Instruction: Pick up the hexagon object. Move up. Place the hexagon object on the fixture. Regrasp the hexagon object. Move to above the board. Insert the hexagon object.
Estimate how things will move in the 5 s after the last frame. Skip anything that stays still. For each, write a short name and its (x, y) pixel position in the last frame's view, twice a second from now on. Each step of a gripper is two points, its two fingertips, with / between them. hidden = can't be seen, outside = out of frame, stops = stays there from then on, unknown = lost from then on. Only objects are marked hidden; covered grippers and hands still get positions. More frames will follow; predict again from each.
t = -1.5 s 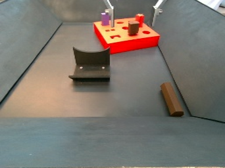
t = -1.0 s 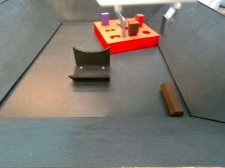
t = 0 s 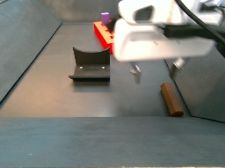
brown hexagonal peg: (172, 99) (170, 99) (168, 100) (166, 100) (163, 101) (162, 102) (165, 96) (170, 85) (174, 73) (167, 58) (157, 42)
gripper: (140, 82)/(170, 79) (152, 90)/(180, 87) (147, 90)/(174, 88) (136, 95)/(163, 93) (143, 94)/(155, 93) (145, 96)/(157, 94) (146, 90)/(158, 88) (147, 80)/(160, 79) (150, 67)/(164, 66) (154, 52)/(169, 52) (148, 33)/(163, 33)

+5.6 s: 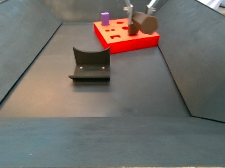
brown hexagonal peg: (144, 22) (129, 20) (116, 20) (104, 23) (96, 28) (94, 41) (93, 50) (92, 57) (92, 59) stops
gripper: (130, 23)/(144, 24) (117, 20)/(131, 21) (105, 18)/(119, 19) (96, 16)/(109, 17) (87, 15)/(101, 15) (85, 26)/(98, 26) (85, 45)/(97, 44) (85, 46)/(97, 45) (76, 40)/(103, 40) (72, 18)/(101, 17) (72, 5)/(102, 3)

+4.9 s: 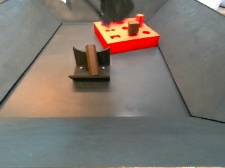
brown hexagonal peg: (92, 60) (92, 60) (92, 60) (92, 60) (92, 60) (92, 60) (92, 60) (92, 60) (92, 60) (92, 60) (90, 56)
gripper: (72, 7)/(101, 5) (74, 5)/(103, 2) (74, 7)/(103, 3) (73, 8)/(103, 4) (73, 7)/(104, 4) (73, 5)/(105, 3) (73, 5)/(105, 4) (78, 29)/(107, 26) (80, 46)/(106, 44) (80, 57)/(105, 55) (85, 57)/(100, 55)

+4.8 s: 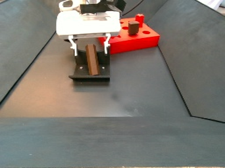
brown hexagonal peg: (92, 60) (86, 50) (78, 33) (69, 10) hidden hidden hidden hidden hidden hidden hidden
gripper: (80, 57)/(105, 55) (83, 51)/(95, 50) (73, 31)/(86, 30) (63, 5)/(78, 4) outside outside outside outside outside outside outside

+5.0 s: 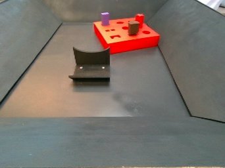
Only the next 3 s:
brown hexagonal peg: hidden hidden (155, 5) (153, 11) (151, 17) (148, 21) (145, 24)
gripper: outside outside outside (147, 7)/(157, 6) (146, 14)/(155, 14) (143, 16)/(152, 16) (142, 21)/(151, 21)

